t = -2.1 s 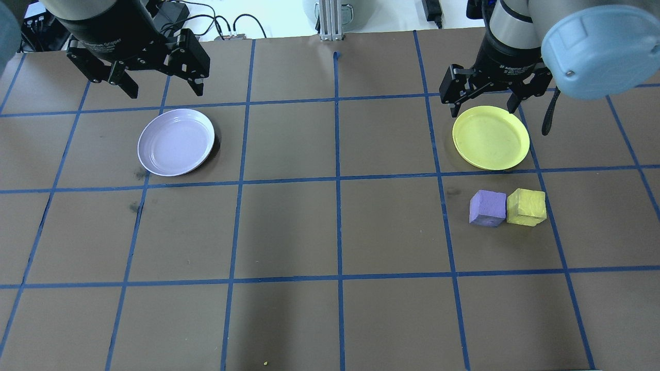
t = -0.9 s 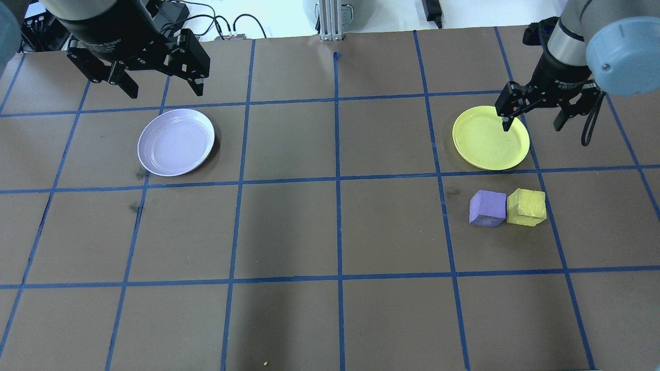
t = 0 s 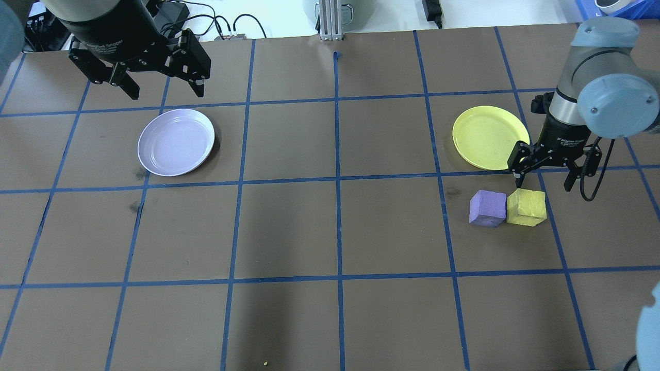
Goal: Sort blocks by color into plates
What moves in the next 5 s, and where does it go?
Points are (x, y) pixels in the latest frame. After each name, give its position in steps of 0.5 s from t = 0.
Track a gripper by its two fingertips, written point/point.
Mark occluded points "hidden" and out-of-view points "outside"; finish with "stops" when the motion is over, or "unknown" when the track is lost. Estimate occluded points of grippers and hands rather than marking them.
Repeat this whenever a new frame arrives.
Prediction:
yellow block: (526, 207) (526, 207) (526, 207) (527, 207) (531, 208) (547, 167) (534, 132) (507, 123) (487, 126) stops
robot's left gripper: (139, 94)/(199, 92) (142, 93)/(202, 91) (143, 91)/(202, 89) (144, 90)/(203, 88) (142, 89)/(202, 87) (152, 86)/(211, 83) (152, 88)/(211, 85) (151, 94)/(210, 92) stops
robot's right gripper: (520, 186)/(566, 189) (519, 201)/(563, 202) (516, 204)/(559, 205) (533, 211)/(536, 211) (537, 206)/(537, 206) (553, 160)/(553, 160) (526, 124)/(526, 124) (485, 121)/(525, 120) (487, 122)/(528, 121) (477, 157)/(518, 162) (468, 196)/(509, 202)

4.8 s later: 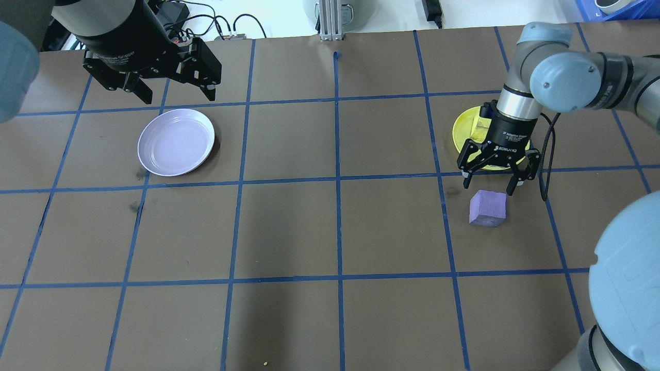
purple block: (488, 208) (488, 208) (488, 208) (488, 206) (480, 193) (436, 175) (349, 179) (324, 189) (309, 195) stops
robot's left gripper: (152, 99)/(211, 96) (152, 99)/(211, 97) (153, 100)/(211, 98) (160, 101)/(216, 98) (162, 100)/(217, 97) (165, 99)/(219, 96) (163, 98)/(217, 95) (145, 99)/(200, 95) (124, 97)/(177, 92) (130, 99)/(182, 94) (191, 107)/(238, 105)
robot's right gripper: (467, 188)/(508, 195) (475, 201)/(517, 205) (476, 211)/(512, 213) (492, 216)/(492, 216) (489, 197)/(489, 197) (430, 177)/(430, 177) (339, 184)/(339, 184) (288, 189)/(322, 209) (292, 179)/(326, 200) (350, 140)/(390, 157) (437, 125)/(485, 129)

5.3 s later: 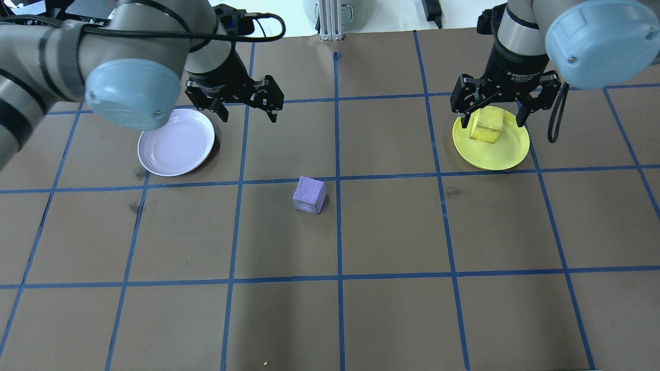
purple block: (309, 195) (309, 195) (309, 195) (309, 195) (309, 195) (309, 195) (311, 196) (306, 190) (264, 162) (205, 144) (158, 138)
robot's left gripper: (228, 117)/(273, 118) (278, 145)/(322, 143) (281, 177)/(323, 176) (290, 183)/(328, 182) (292, 183)/(330, 182) (293, 192)/(330, 192) (311, 196)/(316, 196) (311, 191)/(311, 191) (267, 158)/(267, 158) (183, 137)/(183, 137) (151, 135)/(151, 135)
robot's right gripper: (465, 124)/(517, 124) (478, 125)/(535, 122) (477, 123)/(534, 121) (476, 124)/(534, 121) (476, 127)/(533, 125) (470, 128)/(526, 127) (467, 128)/(522, 126) (467, 128)/(522, 126) (467, 130)/(522, 129) stops

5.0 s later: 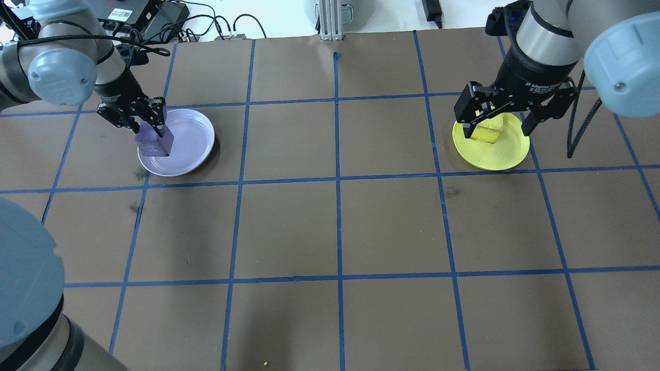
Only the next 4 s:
robot's left gripper: (152, 134)/(152, 134) (151, 129)/(166, 128) (142, 129)/(176, 126) (141, 128)/(176, 125) (142, 114)/(179, 111) (156, 95)/(198, 92) (127, 77)/(178, 74) (123, 97)/(176, 94) (126, 104)/(179, 101)

